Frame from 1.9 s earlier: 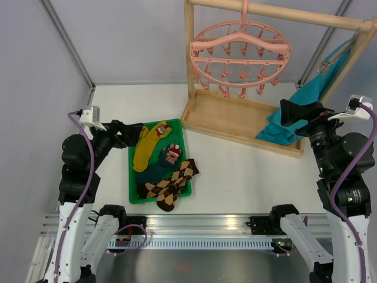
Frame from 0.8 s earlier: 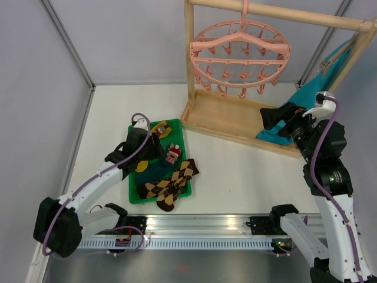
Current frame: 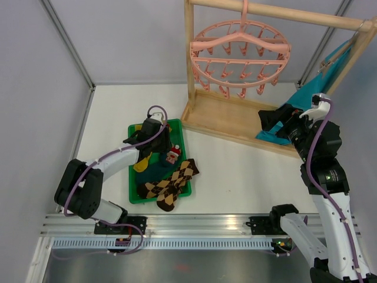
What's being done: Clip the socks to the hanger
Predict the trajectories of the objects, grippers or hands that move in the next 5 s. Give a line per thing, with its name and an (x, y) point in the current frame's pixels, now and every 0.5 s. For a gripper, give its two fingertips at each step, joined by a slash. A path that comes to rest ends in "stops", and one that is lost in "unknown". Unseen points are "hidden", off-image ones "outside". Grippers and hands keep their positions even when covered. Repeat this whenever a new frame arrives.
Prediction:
dark green reindeer sock: (160, 165) (160, 165) (160, 165) (161, 163) (162, 156) (163, 149) (161, 144) (160, 142) (162, 137) (165, 132) (167, 130)
robot's left gripper: (161, 146)/(171, 146) (164, 148)/(172, 148) (166, 149)/(172, 149) (169, 149)/(170, 149) (168, 143)/(168, 143) (164, 131)/(164, 131) (160, 127)/(160, 127) (160, 126)/(160, 126) (161, 121)/(161, 121) (164, 116)/(164, 116) (166, 115)/(166, 115)
robot's right gripper: (261, 111)/(279, 115) (261, 111)/(280, 115) (261, 110)/(280, 115) (261, 110)/(280, 114) (261, 110)/(280, 114) (260, 108)/(279, 112) (260, 100)/(280, 103) (260, 89)/(280, 91) (218, 95)/(240, 92) (217, 98)/(237, 94) (224, 101)/(246, 95)

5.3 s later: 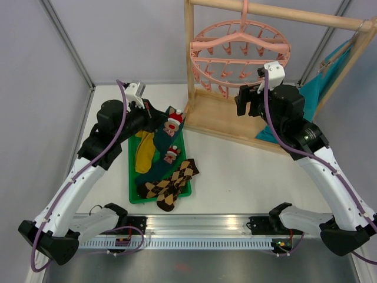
dark green reindeer sock: (168, 130) (168, 129) (168, 129) (172, 128) (193, 127) (213, 128) (223, 129) (224, 127) (220, 122) (219, 119) (219, 117)
robot's left gripper: (168, 114)/(168, 114) (168, 113)/(168, 113) (168, 113)/(168, 113) (171, 111)/(171, 111) (197, 113)/(197, 113) (215, 111)/(215, 111) (227, 118)/(227, 118) (227, 114)/(227, 114) (223, 109)/(223, 109) (220, 104)/(220, 104) (221, 102)/(221, 102)
robot's right gripper: (236, 97)/(257, 92) (231, 96)/(250, 90) (230, 94)/(245, 89) (232, 91)/(238, 89) (231, 90)/(236, 89) (227, 92)/(232, 91) stops

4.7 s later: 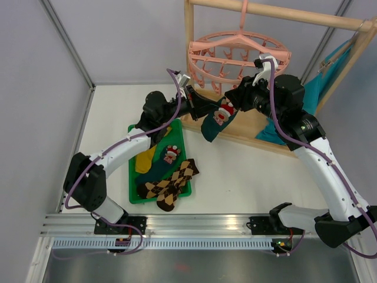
dark green reindeer sock: (219, 118) (219, 117) (220, 117) (220, 118) (221, 117) (221, 118) (220, 118) (219, 119) (220, 119) (227, 118) (230, 110)
robot's left gripper: (220, 104)/(220, 104) (221, 102)/(221, 102) (223, 100)/(223, 100) (224, 101)/(224, 101) (224, 101)/(224, 101) (225, 101)/(225, 101) (224, 101)/(224, 101) (224, 101)/(224, 101) (224, 100)/(224, 100) (220, 103)/(223, 108) (185, 122)/(193, 124)
robot's right gripper: (226, 93)/(231, 91) (226, 93)/(231, 91) (226, 93)/(231, 91) (226, 91)/(231, 90) (225, 91)/(230, 89) (224, 91)/(229, 89) (224, 92)/(229, 90) (224, 92)/(229, 90) (223, 92)/(230, 89) (221, 96)/(235, 90) (230, 104)/(247, 98)

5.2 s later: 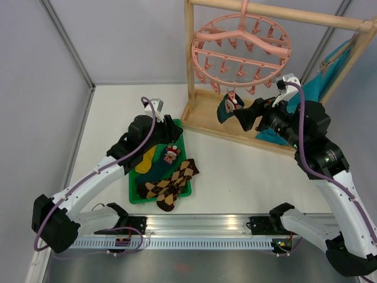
dark green reindeer sock: (229, 107) (223, 118) (223, 106) (219, 108) (221, 111) (221, 111) (220, 110) (222, 112) (222, 112) stops
dark green reindeer sock: (158, 167) (158, 167) (158, 167) (158, 167) (158, 167) (159, 167) (162, 160) (167, 147) (171, 139) (179, 136) (180, 137)
robot's left gripper: (173, 129)/(182, 130) (160, 149)/(170, 149) (162, 147)/(171, 148) (165, 150)/(172, 151) (162, 147)/(172, 148) (165, 150)/(174, 151) (172, 149)/(172, 149) (169, 125)/(169, 125) (172, 121)/(172, 121) (178, 124)/(178, 124) (179, 124)/(179, 124)
robot's right gripper: (235, 110)/(252, 105) (237, 114)/(255, 108) (238, 115)/(256, 110) (239, 116)/(257, 111) (240, 115)/(258, 110) (239, 115)/(257, 110) (239, 116)/(257, 110) (242, 109)/(262, 104) (245, 98)/(265, 94) (237, 103)/(253, 99) (234, 93)/(249, 88)

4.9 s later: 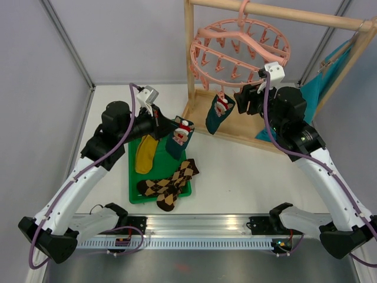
dark green reindeer sock: (219, 112) (219, 111) (220, 110) (217, 109) (213, 108) (211, 107) stops
dark green reindeer sock: (180, 137) (180, 138) (180, 138) (191, 142) (205, 146) (215, 137) (223, 126) (222, 125) (223, 126) (223, 126) (221, 123)
robot's left gripper: (179, 124)/(179, 124) (180, 125)/(180, 125) (180, 125)/(180, 125) (183, 124)/(183, 124) (202, 129)/(202, 129) (220, 124)/(220, 124) (227, 109)/(227, 109) (227, 108)/(227, 108) (228, 112)/(228, 112) (227, 109)/(227, 109) (225, 107)/(225, 107)
robot's right gripper: (235, 94)/(250, 89) (233, 92)/(247, 88) (233, 91)/(244, 88) (235, 90)/(241, 88) (228, 92)/(233, 91) (223, 94)/(228, 93) stops

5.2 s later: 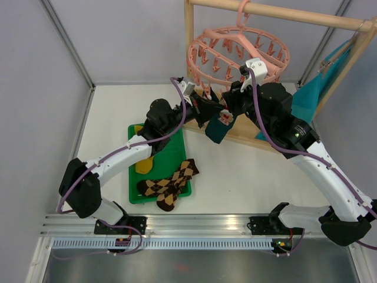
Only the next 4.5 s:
dark green reindeer sock: (221, 123) (222, 124) (222, 126) (217, 122) (218, 127) (217, 132) (214, 133) (213, 133) stops
robot's left gripper: (224, 105)/(224, 105) (223, 106)/(223, 106) (221, 108)/(221, 108) (216, 105)/(216, 105) (219, 111)/(219, 111) (217, 116)/(217, 116) (215, 118)/(215, 118) stops
robot's right gripper: (224, 93)/(229, 91) (222, 92)/(228, 91) (222, 93)/(227, 91) (223, 93)/(228, 91) (221, 92)/(227, 90) (221, 94)/(227, 92) (217, 95)/(230, 92) (224, 98)/(236, 95) (225, 99)/(237, 97) (222, 97)/(233, 95)

